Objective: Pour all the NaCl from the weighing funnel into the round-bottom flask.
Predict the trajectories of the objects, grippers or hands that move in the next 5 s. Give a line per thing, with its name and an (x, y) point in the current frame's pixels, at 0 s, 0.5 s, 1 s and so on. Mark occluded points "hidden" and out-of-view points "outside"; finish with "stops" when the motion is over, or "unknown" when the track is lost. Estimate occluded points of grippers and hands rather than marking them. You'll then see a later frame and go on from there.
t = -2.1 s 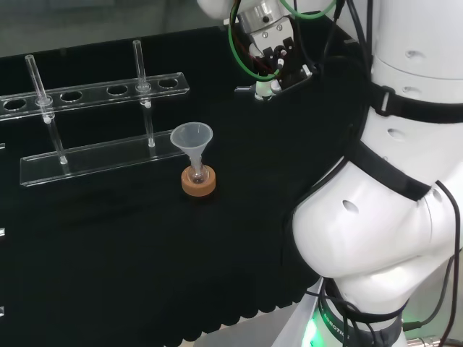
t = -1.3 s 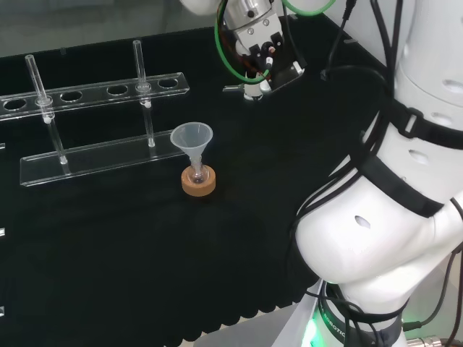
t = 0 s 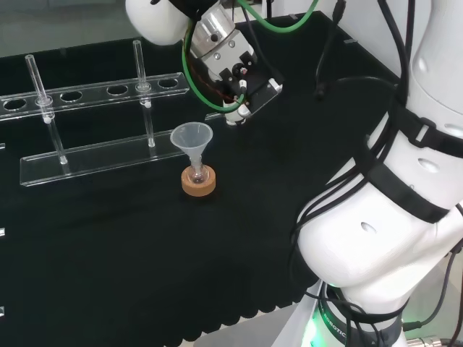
glass weighing funnel: (231, 110) (229, 111) (227, 110) (226, 111) (226, 112) (223, 114) (221, 114) stops
robot's hand: (245, 118) (242, 119) (238, 119) (239, 118) (240, 118) (236, 118) (234, 117) (234, 116) (234, 116) (233, 115) (230, 114)

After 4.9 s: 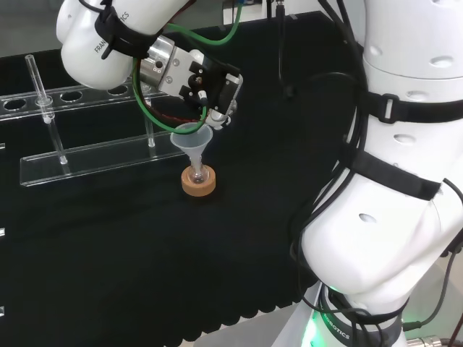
glass weighing funnel: (219, 115) (219, 114) (218, 114) (217, 114) (216, 115) (215, 114) (214, 114) (212, 114) stops
robot's hand: (230, 114) (231, 113) (230, 111) (232, 110) (229, 109) (228, 107) (226, 106) (223, 106) stops

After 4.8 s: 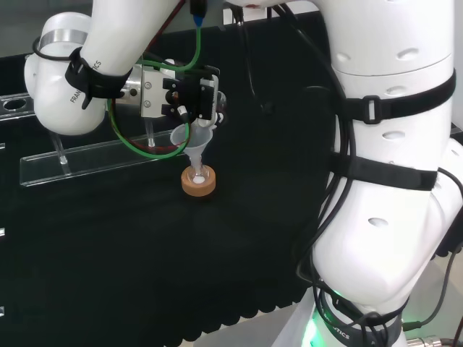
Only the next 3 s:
glass weighing funnel: (211, 114) (207, 111) (209, 110) (211, 109) (216, 105) (221, 96) (227, 91)
robot's hand: (221, 106) (219, 107) (219, 107) (223, 108) (228, 107) (234, 101) (241, 95)

